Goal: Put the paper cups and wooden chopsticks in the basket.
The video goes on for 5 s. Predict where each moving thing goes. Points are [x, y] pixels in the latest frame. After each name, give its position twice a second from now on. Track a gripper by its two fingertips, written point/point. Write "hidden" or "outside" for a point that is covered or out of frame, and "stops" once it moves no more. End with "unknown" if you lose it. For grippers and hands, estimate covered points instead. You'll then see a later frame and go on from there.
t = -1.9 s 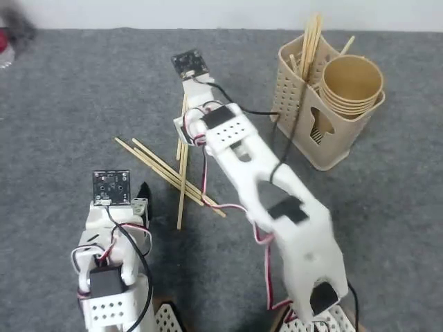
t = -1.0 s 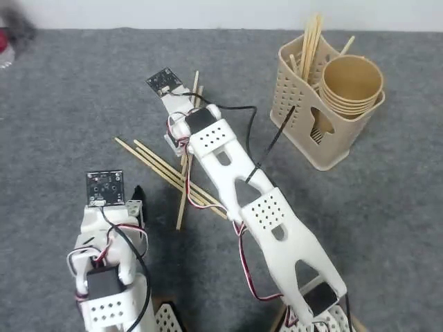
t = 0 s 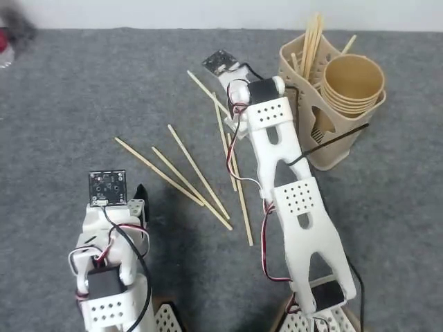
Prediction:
wooden chopstick: [221, 106] [231, 88] [260, 73] [294, 59] [301, 64] [308, 69] [312, 74] [309, 78] [308, 81] stops
right gripper: [235, 124]/[239, 121] [237, 103]/[242, 100] [261, 83]/[267, 81] [290, 64]/[298, 62] [294, 52]/[305, 49] [298, 39]/[311, 36] [301, 31]/[315, 27] [286, 51]/[303, 46] [239, 117]/[258, 110] [228, 142]/[242, 137] [227, 156]/[234, 154]

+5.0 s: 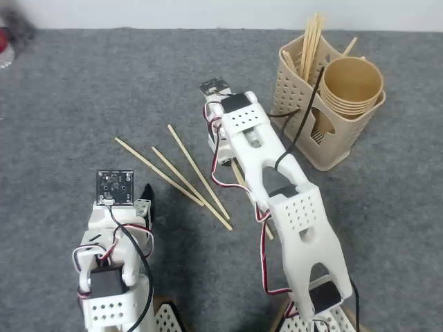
wooden chopstick: [226, 145] [208, 81] hidden hidden hidden [334, 17] [345, 17] [360, 42] [337, 40] [317, 25] [329, 30]
wooden chopstick: [246, 188] [231, 123] hidden hidden hidden [330, 45] [334, 47] [341, 75] [325, 69] [315, 48] [327, 51]
right gripper: [227, 156]/[234, 154] [218, 105]/[225, 101] [225, 34]/[234, 32] [276, 0]/[284, 0] [309, 0]/[317, 0] [322, 2]/[333, 2] [338, 1]/[354, 3] [342, 40]/[362, 44] [320, 40]/[339, 42] [309, 14]/[323, 14] [324, 14]/[336, 15]

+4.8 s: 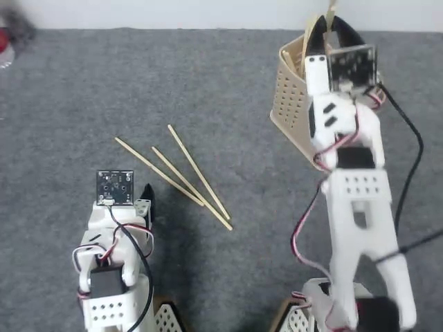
wooden chopstick: [328, 31] [331, 29] [334, 28] [325, 33] [316, 46] [305, 62] stops
wooden chopstick: [327, 52] [328, 50] [330, 48] [323, 51] [320, 54] hidden [325, 71] stops
wooden chopstick: [199, 172] [199, 172] [199, 172] [199, 172] [199, 172] [199, 172] [199, 172] [197, 175] [195, 177] [190, 150] [185, 123]
wooden chopstick: [192, 188] [192, 188] [192, 188] [192, 188] [192, 188] [192, 188] [192, 188] [192, 188] [192, 188] [190, 162] [189, 137]
left gripper: [147, 184]/[149, 183] [147, 184]/[149, 183] [147, 184]/[149, 183] [147, 184]/[149, 183] [147, 184]/[149, 183] [144, 184]/[146, 183] [137, 184]/[139, 183] [99, 222]/[101, 221] [61, 260]/[64, 259] stops
right gripper: [323, 15]/[334, 16] [327, 13]/[339, 15] [332, 11]/[343, 13] [322, 12]/[333, 14] [318, 19]/[332, 20] [296, 44]/[317, 40] [242, 86]/[264, 77] [213, 133]/[232, 123] [184, 181]/[200, 168] [184, 157]/[196, 147] [183, 133]/[193, 126]

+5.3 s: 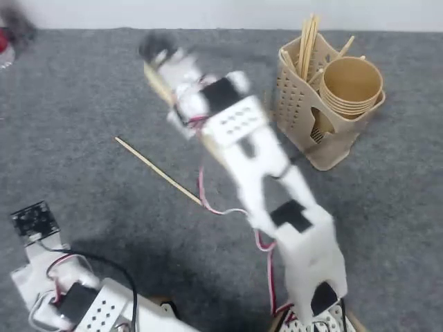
wooden chopstick: [181, 107] [232, 70] [282, 59] [297, 51] [303, 41] [308, 37] [308, 55] [304, 66] [300, 71] stops
wooden chopstick: [188, 121] [231, 86] [278, 74] [294, 63] [302, 52] [311, 47] [323, 65] [320, 72] [309, 71] stops
right gripper: [183, 119]/[190, 113] [223, 75]/[237, 68] [271, 75]/[289, 68] [287, 56]/[304, 51] [295, 30]/[309, 27] [296, 14]/[309, 11] [269, 39]/[287, 30] [218, 104]/[237, 92] [163, 178]/[178, 166] [154, 173]/[160, 167] [145, 155]/[150, 150]

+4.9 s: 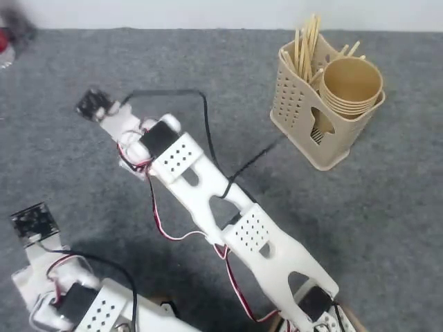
wooden chopstick: hidden hidden hidden [201, 62] [269, 111] [297, 43] [303, 37] [308, 42] [310, 66] stops
right gripper: [144, 161]/[148, 157] [151, 128]/[156, 124] [158, 95]/[164, 90] [196, 62]/[206, 57] [269, 122]/[280, 116] [289, 30]/[298, 26] [297, 19]/[306, 16] [307, 12]/[319, 9] [319, 10]/[339, 6] [321, 48]/[341, 39] [323, 86]/[342, 71]

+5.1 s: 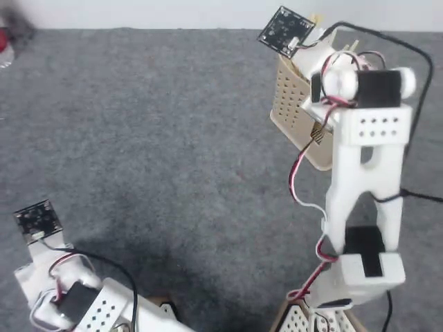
wooden chopstick: [307, 82] hidden hidden [223, 116] [216, 131] [229, 119] [234, 123] [230, 134] [229, 138] [229, 141] [230, 144]
wooden chopstick: hidden [303, 66] [274, 78] [224, 98] [206, 118] [225, 99] [231, 103] [226, 117] [224, 121] stops
wooden chopstick: [325, 71] [325, 71] [295, 81] [244, 97] [224, 114] [244, 100] [247, 104] [240, 117] [239, 121] stops
wooden chopstick: hidden [300, 71] [271, 83] [222, 103] [205, 122] [222, 105] [228, 109] [224, 123] [223, 127] stops
wooden chopstick: hidden [309, 71] [280, 83] [230, 101] [211, 119] [230, 102] [235, 105] [231, 119] [229, 122] stops
wooden chopstick: [310, 66] [310, 66] [280, 77] [229, 97] [210, 115] [232, 98] [239, 101] [232, 116] [230, 119] stops
beige perforated basket: [324, 104] [324, 105] [299, 116] [259, 133] [244, 142] [256, 145] [261, 150] stops
stack of brown paper cups: hidden hidden hidden [276, 112] [267, 115] [283, 111] [288, 120] [290, 131] [291, 133] stops
right gripper: [324, 93]/[343, 77] [324, 101]/[336, 89] [302, 113]/[311, 103] [266, 128]/[272, 120] [251, 137]/[256, 129] [263, 132]/[268, 124] [268, 138]/[272, 130] [269, 151]/[274, 136] [276, 170]/[284, 154] [285, 190]/[296, 176] [294, 211]/[308, 197]

